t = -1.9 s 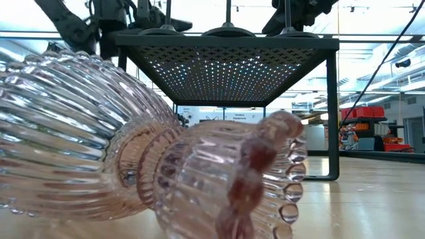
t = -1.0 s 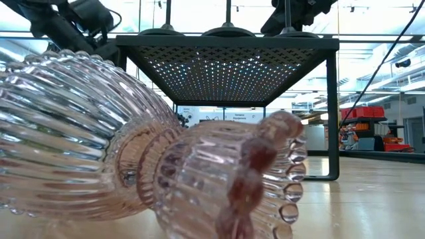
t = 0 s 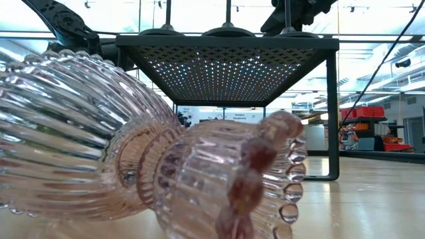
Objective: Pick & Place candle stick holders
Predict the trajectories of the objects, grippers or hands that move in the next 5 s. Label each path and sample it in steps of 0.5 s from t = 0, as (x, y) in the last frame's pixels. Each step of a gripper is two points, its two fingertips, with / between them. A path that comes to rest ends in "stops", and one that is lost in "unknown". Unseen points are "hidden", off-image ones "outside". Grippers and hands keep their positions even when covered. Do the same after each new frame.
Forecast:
green ribbed glass candle holder: hidden hidden hidden hidden hidden hidden (175, 22) (181, 1) hidden hidden hidden
robot's left gripper: (104, 138)/(113, 137) (104, 146)/(112, 146) (104, 153)/(109, 154) (106, 133)/(109, 135) (114, 69)/(114, 69) (141, 39)/(139, 39) (160, 27)/(156, 29) outside/(162, 2) outside outside outside
robot's right gripper: (261, 33)/(262, 40) (261, 33)/(262, 40) (262, 31)/(262, 38) (262, 31)/(262, 38) (262, 31)/(262, 38) (254, 19)/(255, 27) outside outside outside outside outside

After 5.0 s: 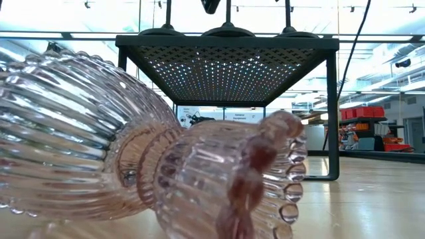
green ribbed glass candle holder: hidden hidden hidden (216, 1) (245, 4) (262, 27) hidden hidden hidden hidden hidden
robot's right gripper: outside outside outside outside outside/(225, 8) (228, 16)/(236, 32) (233, 38)/(243, 51) (236, 61)/(247, 71) (223, 65)/(233, 76) (218, 77)/(226, 86) (202, 78)/(210, 87)

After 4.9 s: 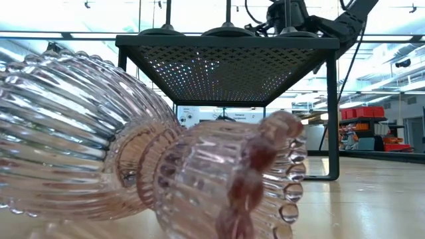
robot's right gripper: (207, 77)/(215, 87) (200, 81)/(210, 91) (201, 81)/(209, 88) (201, 80)/(210, 87) (200, 76)/(209, 83) (198, 74)/(208, 83) (201, 59)/(211, 70) (209, 26)/(217, 41) outside outside outside

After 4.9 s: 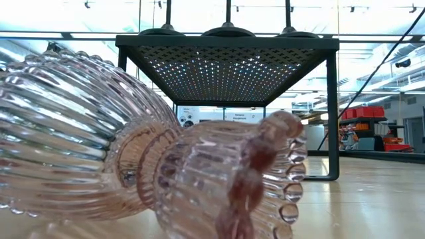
pink ribbed glass candle holder: (141, 153) (141, 153) (139, 154) (135, 156) (131, 158) hidden hidden hidden hidden hidden hidden
robot's left gripper: outside outside (214, 12)/outside (210, 102)/(87, 72) (194, 203)/outside (177, 198)/(133, 223) outside outside outside outside outside

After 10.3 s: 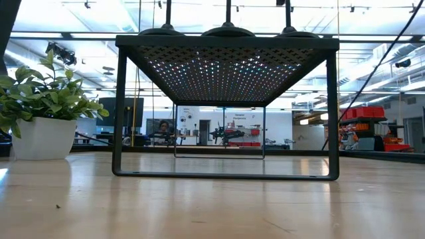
robot's right gripper: outside outside outside outside outside outside outside outside outside (231, 16)/(234, 20) (236, 39)/(240, 44)

